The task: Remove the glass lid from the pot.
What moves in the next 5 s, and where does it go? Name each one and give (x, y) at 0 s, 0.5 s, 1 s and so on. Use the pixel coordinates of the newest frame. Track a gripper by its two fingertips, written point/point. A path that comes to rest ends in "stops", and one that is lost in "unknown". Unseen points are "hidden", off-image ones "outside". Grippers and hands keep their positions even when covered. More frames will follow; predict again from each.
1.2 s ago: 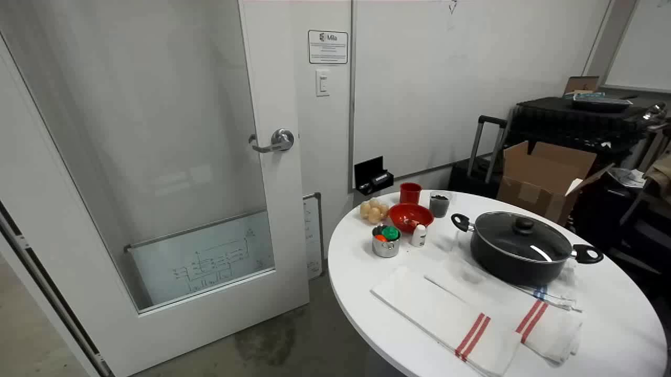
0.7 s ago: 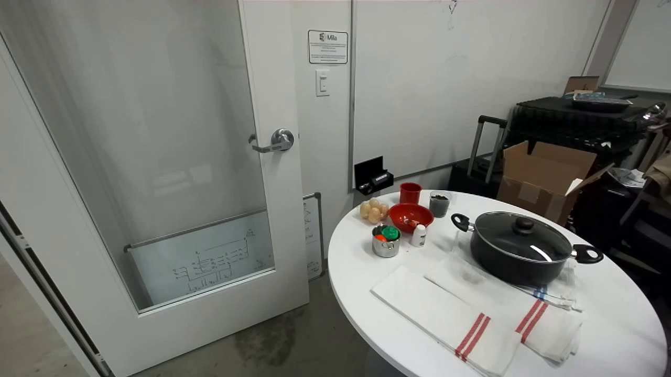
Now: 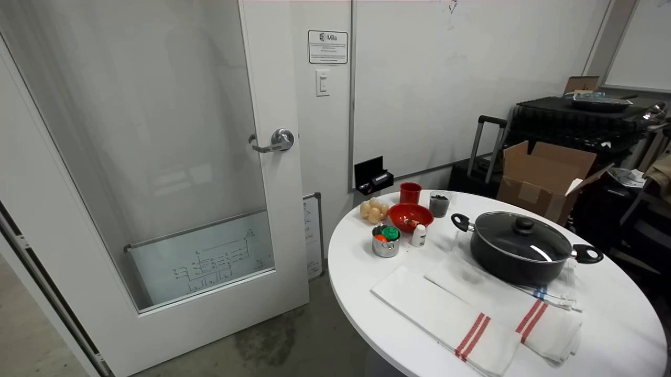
glass lid with black knob: (523, 237) (523, 237) (523, 237) (523, 237) (523, 237) (523, 237) (523, 237) (523, 237) (523, 237) (525, 233) (529, 220)
gripper: outside outside (639, 182)/(633, 197) (588, 189)/(578, 203) (556, 194)/(546, 207) (537, 206)/(526, 218) (531, 215)/(521, 227) (529, 218)/(519, 229) (525, 222)/(519, 228) (525, 220)/(520, 227) (532, 204)/(527, 210)

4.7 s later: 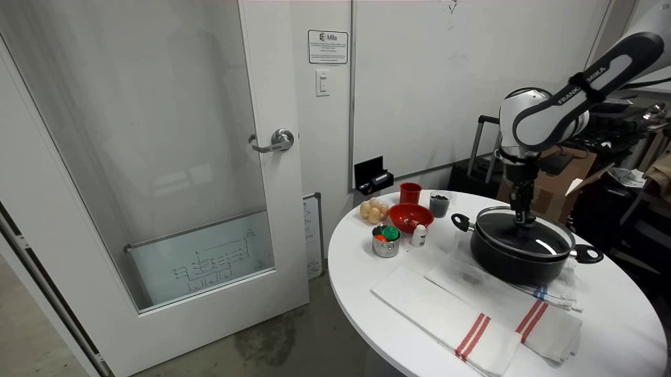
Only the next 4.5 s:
glass lid with black knob: (525, 231) (531, 215) (518, 219) (505, 239) (488, 258) (472, 273) (461, 280) (458, 289) stops
gripper: (527, 216)/(521, 222) (533, 200)/(528, 206) (516, 201)/(514, 209) (499, 217)/(501, 228) (480, 238)/(484, 250) (465, 255)/(468, 267) (456, 260)/(458, 273) (455, 271)/(456, 283) (454, 271)/(455, 283) (450, 258)/(451, 280)

